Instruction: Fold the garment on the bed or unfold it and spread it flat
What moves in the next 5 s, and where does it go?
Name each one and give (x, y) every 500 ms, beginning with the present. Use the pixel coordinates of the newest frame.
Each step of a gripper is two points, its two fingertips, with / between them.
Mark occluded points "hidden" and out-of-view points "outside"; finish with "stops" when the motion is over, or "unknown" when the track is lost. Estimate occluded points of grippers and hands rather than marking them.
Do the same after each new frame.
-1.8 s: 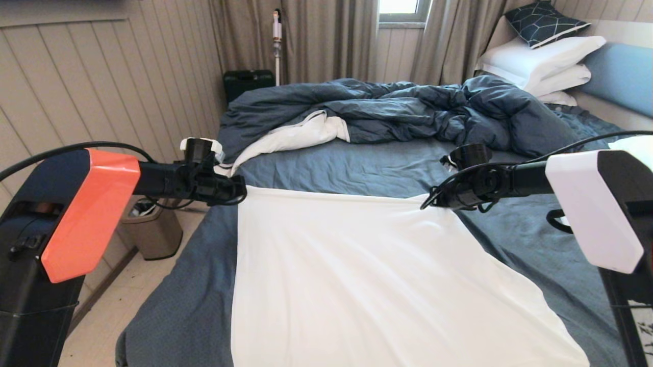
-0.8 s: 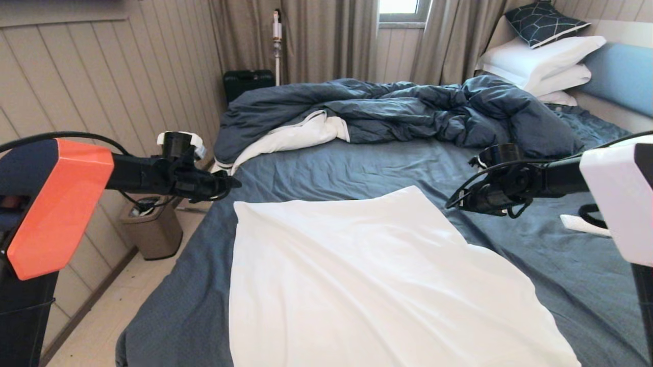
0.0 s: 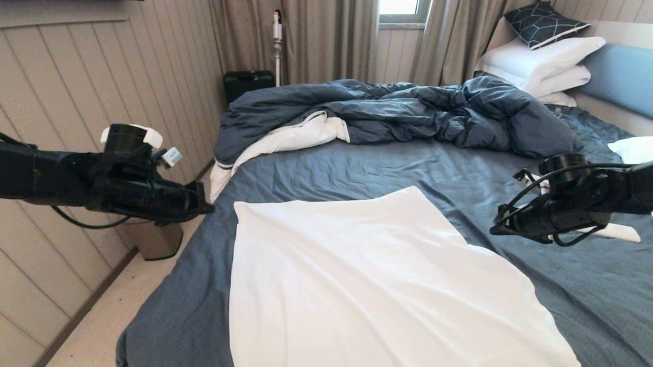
robot's left gripper: (211, 211)/(212, 211) (208, 222)/(208, 221) (212, 223)/(212, 223) (213, 222)/(214, 222) (214, 225)/(215, 224) (216, 226)/(217, 226) (218, 228)/(219, 228) (217, 228)/(218, 228) (217, 226)/(218, 226) (227, 213)/(228, 212) (229, 212)/(230, 212)
robot's right gripper: (491, 232)/(492, 232) (481, 247)/(483, 248) (474, 246)/(486, 249) (459, 253)/(488, 260) (473, 257)/(476, 258) (495, 248)/(496, 249) (510, 252)/(511, 252) (498, 235)/(522, 240) (510, 222)/(539, 230) (495, 208)/(497, 209) (458, 196)/(459, 197)

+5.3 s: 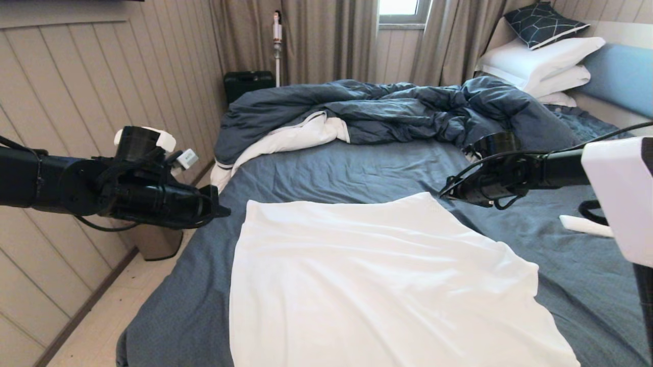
robot's left gripper: (227, 215)/(227, 215) (226, 219)/(227, 219) (227, 223)/(227, 223) (228, 225)/(229, 224) (231, 227)/(232, 227) (232, 227)/(233, 227) (233, 229)/(234, 229) (235, 228)/(236, 227) stops
robot's right gripper: (448, 196)/(449, 197) (438, 201)/(440, 201) (418, 218)/(419, 218) (410, 229)/(411, 229) (424, 200)/(426, 200) (430, 196)/(447, 200) (422, 200)/(450, 214) (414, 204)/(445, 219) (426, 210)/(433, 214) (442, 189)/(443, 189) (456, 173)/(458, 174)

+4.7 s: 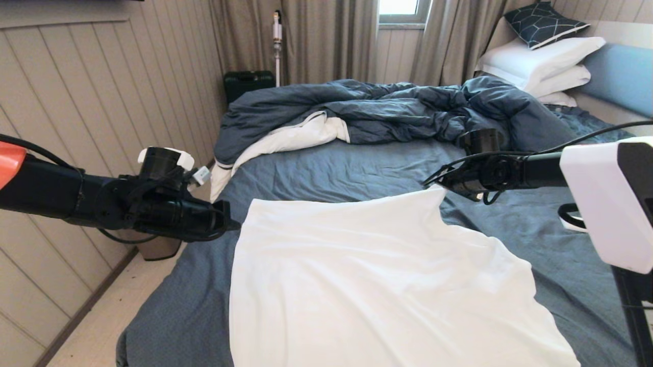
robot's left gripper: (237, 228)/(237, 228) (238, 227)/(239, 227) (239, 227)/(240, 227) (239, 226)/(240, 226) (236, 226)/(237, 225) (236, 236)/(237, 235) (237, 241)/(238, 240) (240, 244)/(240, 243) (241, 246)/(242, 246) (242, 248)/(243, 248) (245, 251)/(246, 251)
robot's right gripper: (447, 184)/(448, 185) (460, 169)/(461, 169) (455, 180)/(461, 181) (452, 177)/(479, 183) (466, 185)/(489, 194) (500, 250)/(501, 251) (549, 279)/(580, 290) (530, 291)/(576, 306) (505, 303)/(554, 318) (516, 311)/(540, 318) (565, 340)/(567, 340)

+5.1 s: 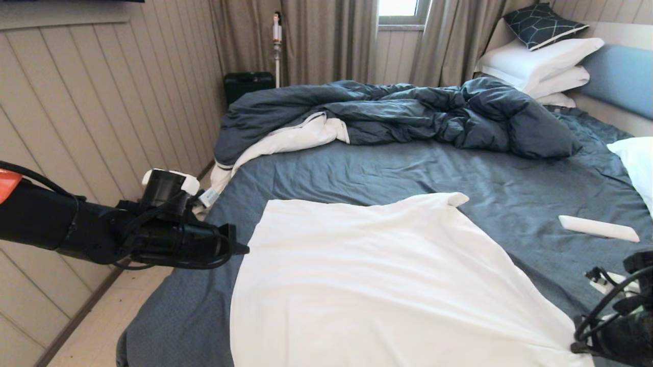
robot's left gripper: (245, 251)/(246, 251) (247, 252)/(248, 252) (247, 253)/(248, 252) (247, 248)/(248, 248) (246, 241)/(247, 241) (246, 241)/(247, 241) (229, 229)/(230, 229) (126, 259)/(127, 259) outside outside outside
robot's right gripper: (575, 353)/(577, 354) outside (580, 364)/outside (610, 264)/(636, 275) (566, 226)/(567, 227) (504, 216)/(505, 217) (504, 215)/(506, 216) (594, 258)/(596, 259) outside outside outside

